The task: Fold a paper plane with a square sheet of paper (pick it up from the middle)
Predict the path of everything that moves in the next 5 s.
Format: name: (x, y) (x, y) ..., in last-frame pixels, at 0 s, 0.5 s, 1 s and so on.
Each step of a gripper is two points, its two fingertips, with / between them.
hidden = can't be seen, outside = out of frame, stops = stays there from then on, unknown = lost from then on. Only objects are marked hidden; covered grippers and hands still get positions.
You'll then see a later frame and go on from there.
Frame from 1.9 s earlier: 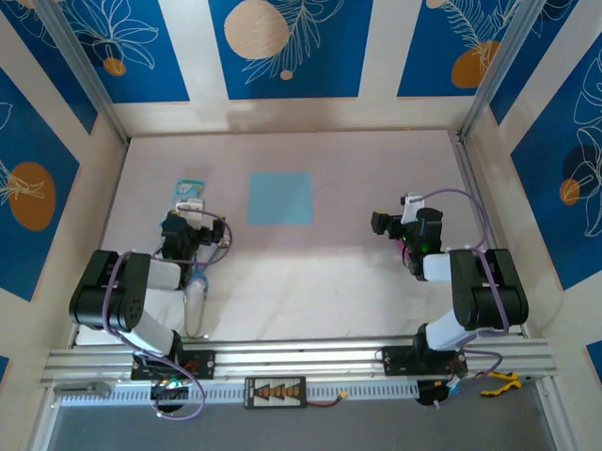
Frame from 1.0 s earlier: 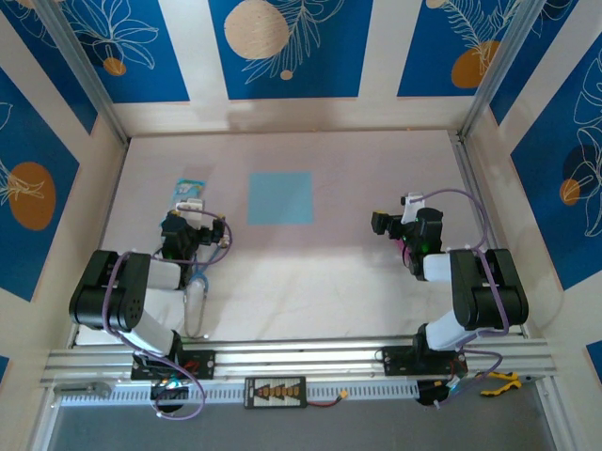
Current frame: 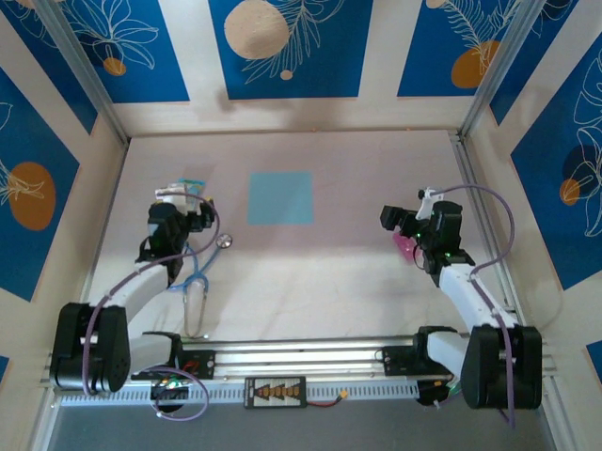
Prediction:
light blue paper sheet: (280, 198) (280, 198) (280, 198) (280, 200) (280, 213) (288, 252) (282, 253) stops
robot's left gripper: (170, 203)/(204, 200) (214, 198)/(234, 190) (263, 196)/(283, 190) (277, 212)/(298, 209) (277, 228)/(298, 225) (285, 268)/(309, 266) (276, 239)/(307, 243) (269, 244)/(299, 248) (268, 250)/(297, 255) stops
robot's right gripper: (389, 208)/(419, 213) (375, 219)/(393, 234) (353, 224)/(371, 239) (353, 223)/(370, 240) (347, 229)/(365, 247) (353, 235)/(374, 255) (367, 226)/(387, 246) (358, 234)/(377, 252) (344, 244)/(367, 261) stops

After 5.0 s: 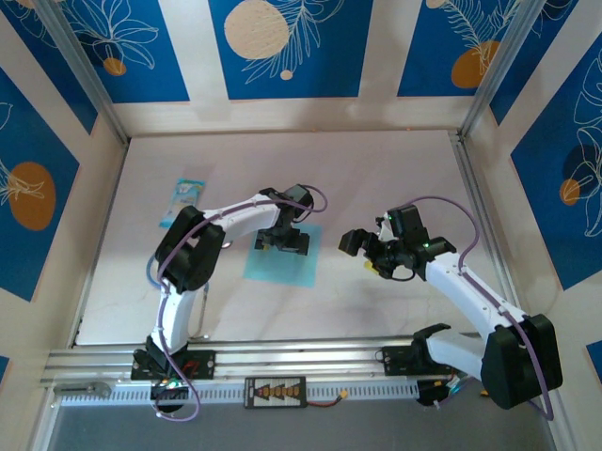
light blue paper sheet: (282, 253) (284, 251) (285, 253) (286, 252) (287, 250) (285, 250) (286, 254) (303, 255) (325, 256) (322, 264) (316, 268)
robot's left gripper: (269, 250)/(298, 254) (271, 250)/(296, 254) (272, 250)/(297, 254) (275, 241)/(303, 246) (272, 246)/(301, 251) (273, 247)/(297, 250) (280, 253)/(292, 253) (297, 256)/(306, 255) (323, 252)/(330, 248) (315, 263)/(322, 258) (300, 269)/(313, 265)
robot's right gripper: (341, 249)/(365, 264) (341, 249)/(366, 264) (342, 248)/(367, 265) (342, 249)/(367, 265) (342, 249)/(366, 265) (342, 249)/(366, 265) (350, 250)/(375, 269) (358, 249)/(383, 269) (356, 237)/(374, 255) (342, 244)/(358, 258) (335, 251)/(350, 261)

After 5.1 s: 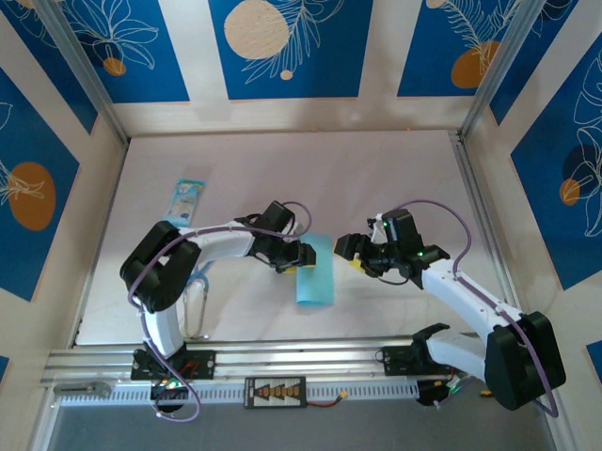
robot's left gripper: (298, 268)/(313, 264) (288, 267)/(304, 264) (286, 266)/(301, 265) stops

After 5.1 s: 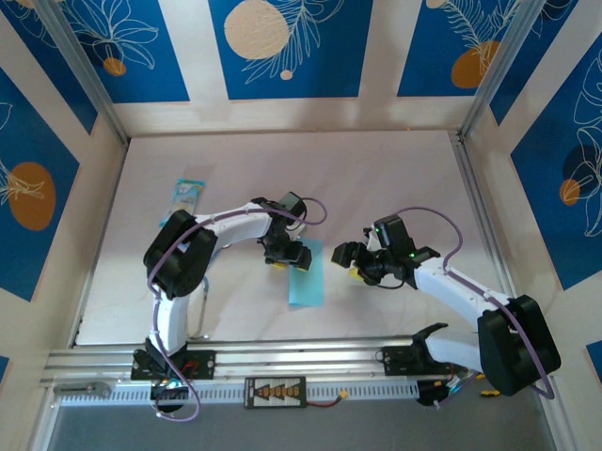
robot's right gripper: (333, 260)/(350, 272) (333, 261)/(350, 272) (334, 262)/(348, 273) (332, 272)/(333, 273) (329, 271)/(330, 271) (334, 269)/(334, 270) (330, 275)/(330, 275) (329, 275)/(330, 275) (321, 270)/(321, 270) (314, 270)/(315, 270) (314, 274)/(314, 274)

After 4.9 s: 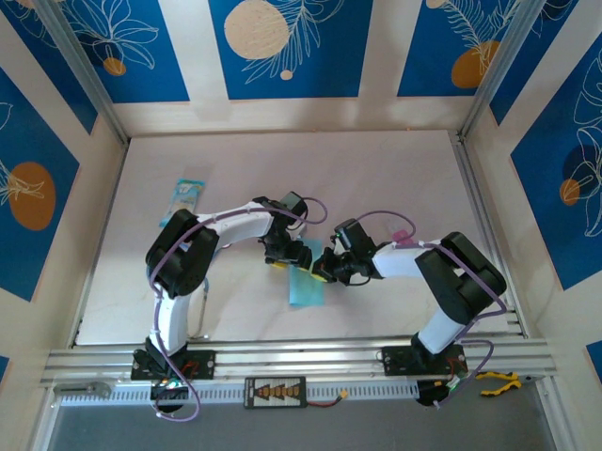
light blue paper sheet: (306, 272) (311, 270) (313, 269) stops
robot's left gripper: (283, 266)/(303, 269) (282, 261)/(305, 264) (302, 247)/(305, 246) (306, 255)/(309, 255) (308, 259)/(312, 258) (305, 268)/(306, 268) (303, 267)/(303, 267) (309, 280)/(309, 280) (307, 281)/(307, 281) (310, 290)/(310, 290) (304, 297)/(304, 297)
robot's right gripper: (313, 274)/(314, 274) (319, 272)/(320, 272) (324, 267)/(324, 267) stops

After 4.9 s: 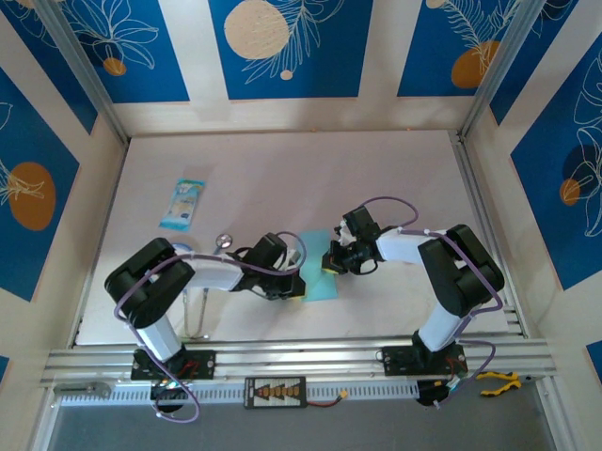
robot's left gripper: (305, 295)/(305, 295) (304, 305)/(304, 305) (307, 271)/(308, 271) (299, 279)/(299, 279) (306, 255)/(307, 255) (302, 259)/(302, 259) (301, 250)/(302, 249) (300, 249)/(302, 249) (302, 245)/(304, 244) (295, 239)/(297, 238) (293, 236)/(295, 236)

